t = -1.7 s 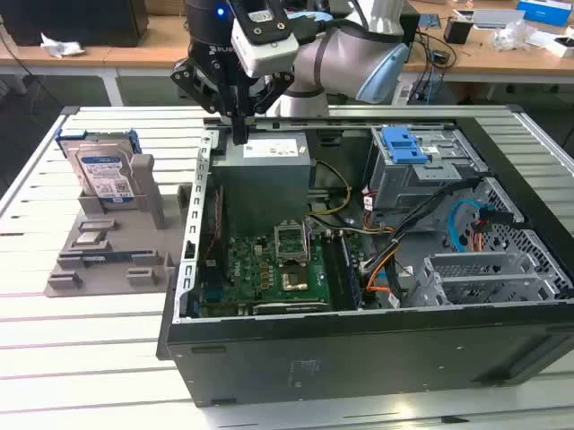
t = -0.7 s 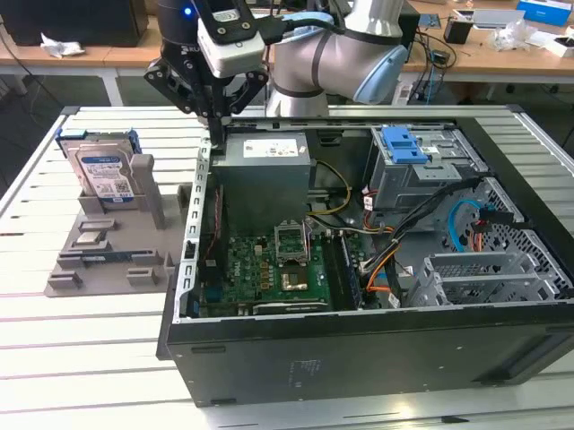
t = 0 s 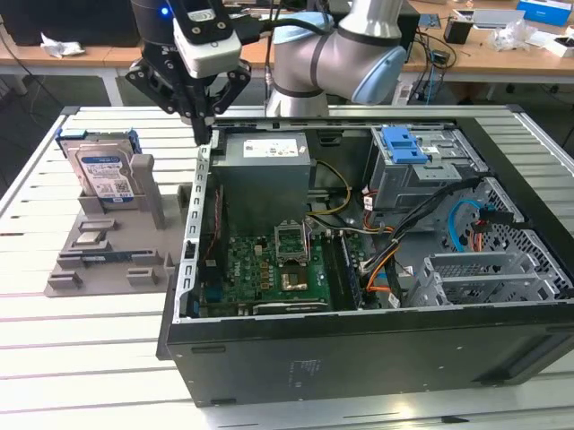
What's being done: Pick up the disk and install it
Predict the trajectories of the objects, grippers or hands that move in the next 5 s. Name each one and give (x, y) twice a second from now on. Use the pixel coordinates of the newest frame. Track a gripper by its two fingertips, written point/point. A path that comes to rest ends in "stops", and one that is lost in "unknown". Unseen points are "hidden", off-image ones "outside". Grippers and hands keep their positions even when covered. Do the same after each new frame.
black robot gripper: (199, 144)/(206, 143) (187, 144)/(195, 143) (178, 144)/(185, 143) (171, 144)/(178, 143) (163, 144)/(171, 143) (156, 145)/(163, 143) (148, 145)/(155, 143) (141, 145)/(148, 143) (134, 145)/(141, 143) (126, 145)/(133, 144) (111, 145)/(118, 144)

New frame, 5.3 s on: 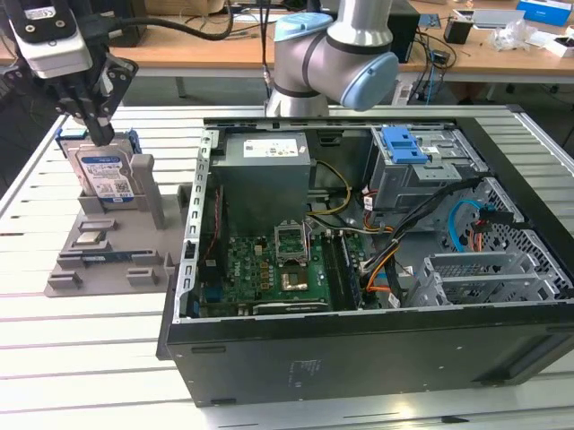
black robot gripper: (100, 145)/(107, 143) (91, 144)/(98, 143) (79, 143)/(86, 142) (66, 142)/(74, 141) (61, 139)/(68, 137) (55, 135)/(62, 134) (52, 131)/(60, 131) (53, 128)/(60, 128) (54, 126)/(61, 125) (55, 123)/(62, 122) (56, 121)/(63, 120)

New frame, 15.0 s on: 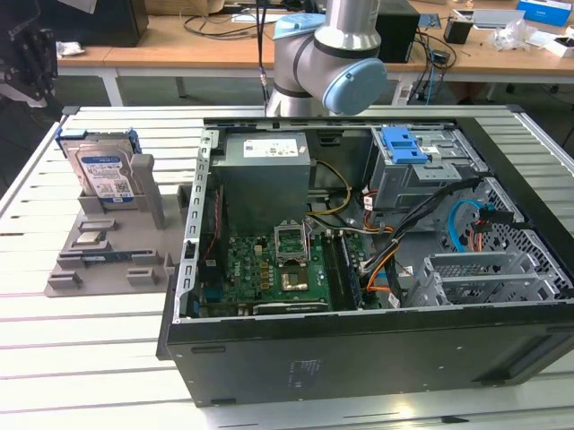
black robot gripper: (55, 121)/(58, 116) (54, 121)/(58, 116) (54, 121)/(57, 116) (54, 121)/(58, 116) (55, 121)/(58, 116) (55, 121)/(59, 116) (54, 121)/(59, 116) (52, 124)/(60, 115) (47, 128)/(62, 112) stops

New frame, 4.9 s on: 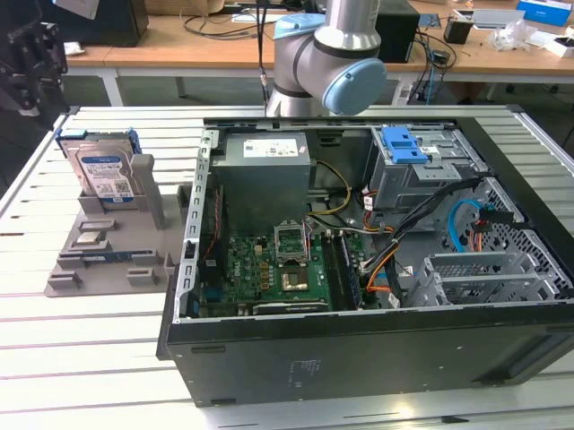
black robot gripper: (45, 129)/(63, 111) (49, 126)/(65, 109) (52, 124)/(67, 107) (56, 125)/(70, 108) (59, 129)/(72, 112) (61, 134)/(75, 116) (65, 140)/(78, 122) (68, 144)/(80, 126) (72, 147)/(84, 129) (76, 152)/(87, 134) (79, 156)/(89, 138)

